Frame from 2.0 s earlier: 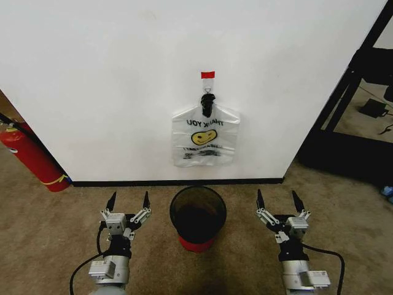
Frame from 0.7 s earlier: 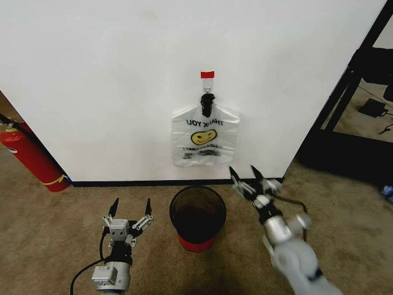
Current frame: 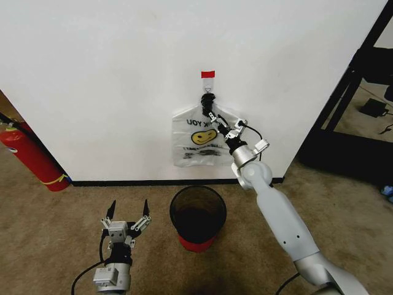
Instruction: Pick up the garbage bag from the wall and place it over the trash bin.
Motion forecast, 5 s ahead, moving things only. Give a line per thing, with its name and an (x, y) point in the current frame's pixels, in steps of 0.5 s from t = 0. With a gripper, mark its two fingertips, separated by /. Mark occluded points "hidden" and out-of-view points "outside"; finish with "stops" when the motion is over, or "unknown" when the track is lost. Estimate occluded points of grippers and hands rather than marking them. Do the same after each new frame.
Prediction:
clear plastic bag with smiley face and blue handles: (205, 136) (205, 136) (205, 136) (204, 136) (203, 136) (202, 136) (203, 136) (205, 138) (205, 141) (205, 145) (212, 148)
robot's left gripper: (115, 202)/(144, 200) (110, 198)/(139, 196) (107, 195)/(137, 193) (110, 195)/(139, 193) (109, 194)/(139, 192) (109, 193)/(138, 192) (109, 193)/(139, 192) (112, 193)/(141, 191) stops
robot's right gripper: (219, 114)/(209, 107) (210, 116)/(199, 110) (208, 114)/(198, 108) (209, 113)/(200, 107) (205, 111)/(198, 107) (203, 110)/(200, 108) (203, 111)/(203, 111) (207, 115)/(207, 115) (208, 130)/(208, 130) (209, 143)/(209, 143) (216, 158)/(216, 158)

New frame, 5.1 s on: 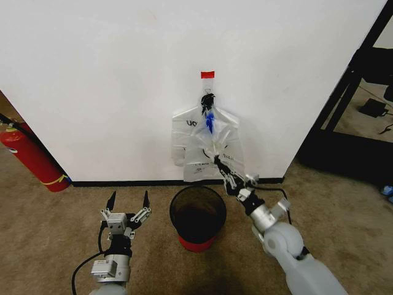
clear plastic bag with smiley face and blue handles: (214, 149) (216, 153) (217, 155) (219, 155) (218, 155) (217, 152) stops
robot's left gripper: (115, 193)/(144, 192) (117, 192)/(146, 191) (117, 192)/(145, 191) (118, 192)/(146, 191) (119, 191)/(147, 190) (124, 182)/(153, 183) (167, 153)/(193, 161) (220, 149)/(247, 159) (206, 142)/(229, 151) (214, 138)/(237, 148) (216, 142)/(231, 146)
robot's right gripper: (219, 163)/(219, 163) (219, 187)/(219, 187) (224, 192)/(223, 192) (225, 201)/(225, 201) (224, 207)/(224, 207) (229, 187)/(229, 187) (227, 186)/(227, 186) (227, 187)/(227, 187) stops

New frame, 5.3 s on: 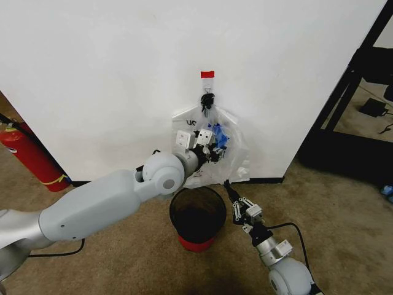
clear plastic bag with smiley face and blue handles: (217, 151) (212, 146) (207, 141) (204, 139) (208, 144) (209, 145) (209, 145) (210, 146) (211, 148) (215, 173) (214, 165)
robot's left gripper: (217, 145)/(225, 147) (220, 145)/(220, 145) (211, 144)/(211, 144) (201, 148)/(201, 148) (215, 157)/(215, 157) (215, 157)/(216, 157) (216, 157)/(216, 157) (215, 157)/(215, 157) (212, 159)/(212, 159) (211, 168)/(211, 168) (207, 150)/(207, 150)
robot's right gripper: (228, 188)/(228, 188) (231, 186)/(230, 186) (240, 185)/(233, 189) (260, 149)/(240, 160) (270, 136)/(247, 146) (245, 131)/(227, 147) (225, 131)/(218, 141) (226, 143)/(226, 143) (235, 147)/(235, 147) (240, 166)/(240, 166) (247, 144)/(247, 144)

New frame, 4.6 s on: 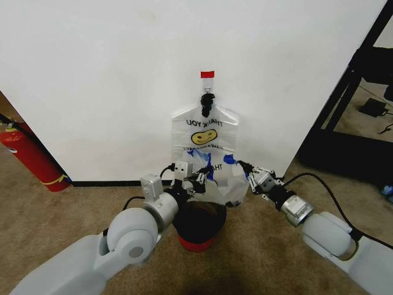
clear plastic bag with smiley face and blue handles: (216, 179) (213, 161) (216, 168) (205, 178) (198, 187) (199, 197) (203, 208) (205, 219) stops
robot's left gripper: (210, 168)/(211, 168) (208, 144)/(208, 144) (207, 133)/(207, 133) (182, 150)/(183, 150) (179, 176)/(179, 176) (175, 195)/(175, 195) (182, 220)/(182, 220) (179, 232)/(179, 232) (180, 238)/(180, 238) (182, 238)/(182, 238) (181, 232)/(181, 232)
robot's right gripper: (240, 164)/(240, 164) (249, 137)/(249, 138) (249, 128)/(249, 128) (238, 145)/(238, 145) (228, 175)/(228, 175) (226, 195)/(226, 195) (232, 207)/(232, 207) (236, 217)/(236, 217) stops

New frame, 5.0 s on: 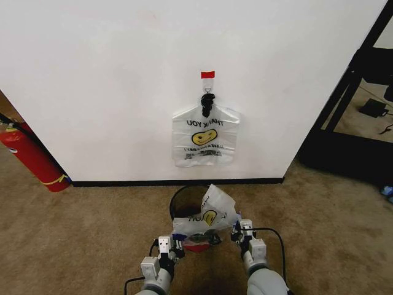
clear plastic bag with smiley face and blue handles: (206, 218) (206, 221) (206, 223) (206, 225) (206, 226) (206, 226) (206, 226) (207, 225) (213, 223) (218, 220) (217, 213)
robot's left gripper: (181, 232)/(181, 232) (180, 237)/(180, 237) (179, 238)/(184, 238) (174, 242)/(193, 245) (169, 237)/(196, 243) (162, 202)/(188, 207) (179, 179)/(198, 188) (182, 178)/(194, 193) (188, 187)/(195, 196) (188, 190)/(189, 191) (173, 192)/(174, 192)
robot's right gripper: (236, 216)/(236, 216) (233, 219)/(233, 219) (233, 217)/(233, 217) (241, 216)/(230, 218) (254, 218)/(231, 223) (265, 215)/(239, 222) (300, 198)/(272, 198) (306, 210)/(277, 210) (303, 212)/(273, 211) (299, 212)/(270, 211) (294, 211)/(266, 211)

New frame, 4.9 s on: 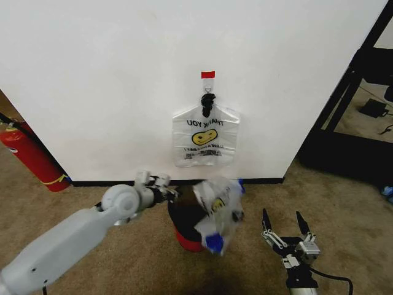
clear plastic bag with smiley face and blue handles: (219, 214) (209, 211) (204, 210) (208, 211) stops
black and red trash bin: (196, 216) (191, 220) stops
robot's left gripper: (181, 193)/(182, 193) (170, 205)/(171, 205) (165, 208)/(167, 208) (159, 202)/(172, 203) (179, 188)/(202, 197) (210, 202)/(232, 213) (211, 201)/(229, 209) (216, 207)/(222, 209) (213, 205)/(213, 205) (211, 209)/(211, 209) (223, 206)/(223, 206)
robot's right gripper: (296, 212)/(267, 211) (288, 210)/(259, 209) (283, 210)/(255, 210) (285, 209)/(257, 208) (318, 207)/(289, 201) (329, 215)/(299, 207) (327, 217)/(297, 208) (323, 215)/(293, 207) (305, 207)/(277, 202) (262, 191)/(240, 195) (253, 201)/(232, 209)

